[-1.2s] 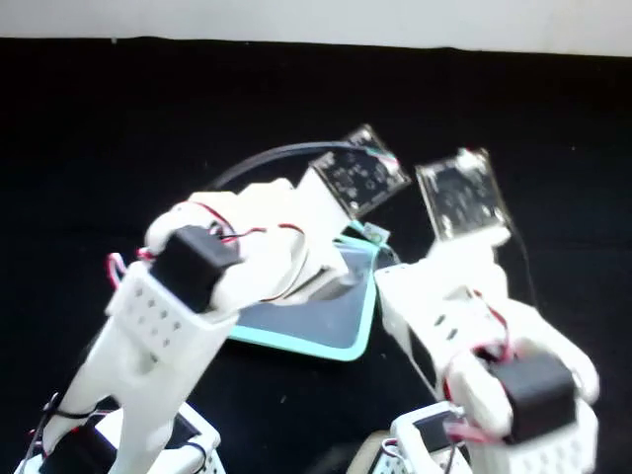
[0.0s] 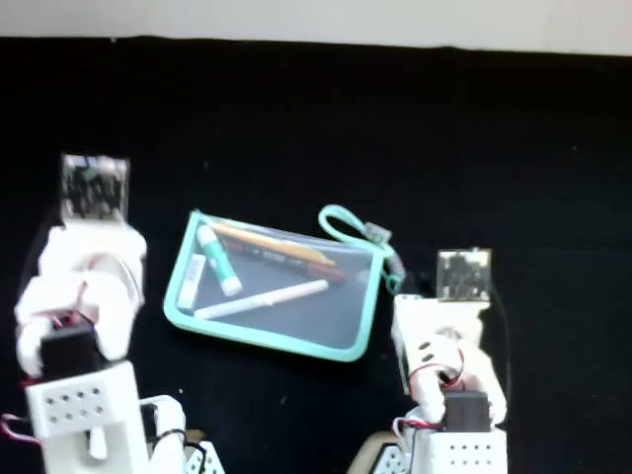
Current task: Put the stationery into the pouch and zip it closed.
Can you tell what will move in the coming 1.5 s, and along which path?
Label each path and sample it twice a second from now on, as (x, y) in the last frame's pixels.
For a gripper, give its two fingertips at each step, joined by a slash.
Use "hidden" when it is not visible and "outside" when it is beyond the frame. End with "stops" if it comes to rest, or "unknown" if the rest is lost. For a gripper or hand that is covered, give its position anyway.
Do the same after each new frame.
left gripper: (132, 310)/(117, 310) (149, 363)/(134, 363) (160, 381)/(148, 380) (146, 382)/(134, 383)
right gripper: (431, 296)/(409, 285) (433, 341)/(415, 336) (431, 359)/(416, 355) (431, 359)/(416, 355)

